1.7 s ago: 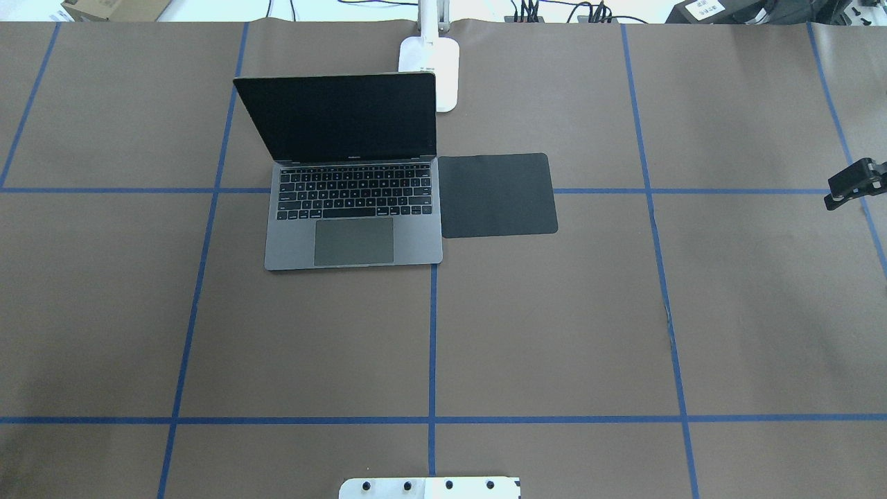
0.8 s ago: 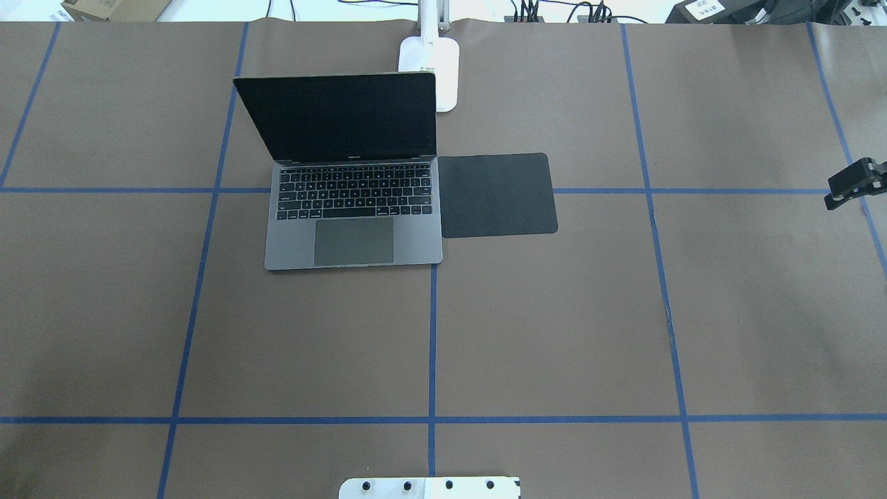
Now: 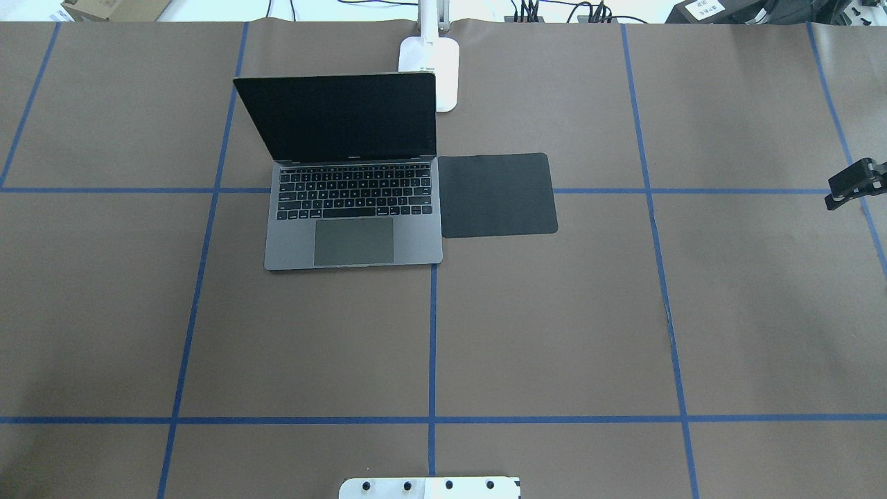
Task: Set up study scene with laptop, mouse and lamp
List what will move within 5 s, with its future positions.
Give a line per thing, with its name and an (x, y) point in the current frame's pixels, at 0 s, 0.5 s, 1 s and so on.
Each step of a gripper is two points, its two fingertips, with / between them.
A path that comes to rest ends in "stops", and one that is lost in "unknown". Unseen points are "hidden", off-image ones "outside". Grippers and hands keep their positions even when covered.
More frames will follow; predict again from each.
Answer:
white computer mouse: hidden hidden hidden hidden hidden hidden (117, 437) (166, 399) (275, 323) (385, 245) (460, 191)
robot's left gripper: outside outside outside outside outside outside (98, 468)/(135, 465) (206, 379)/(245, 375) (311, 301)/(349, 296) (396, 243)/(432, 238) (438, 212)/(471, 207)

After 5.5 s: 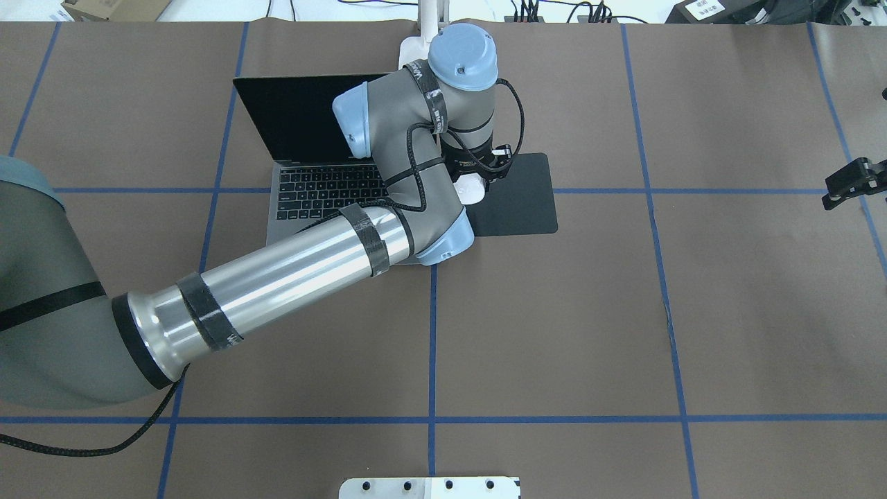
robot's left gripper: (451, 194)/(483, 189) (451, 191)/(493, 185) (446, 192)/(495, 186) (359, 185)/(411, 184) (149, 136)/(202, 149) outside outside outside outside outside outside
robot's right gripper: (827, 205)/(885, 205) (826, 204)/(884, 205) (830, 204)/outside (858, 198)/outside outside outside outside outside outside stops

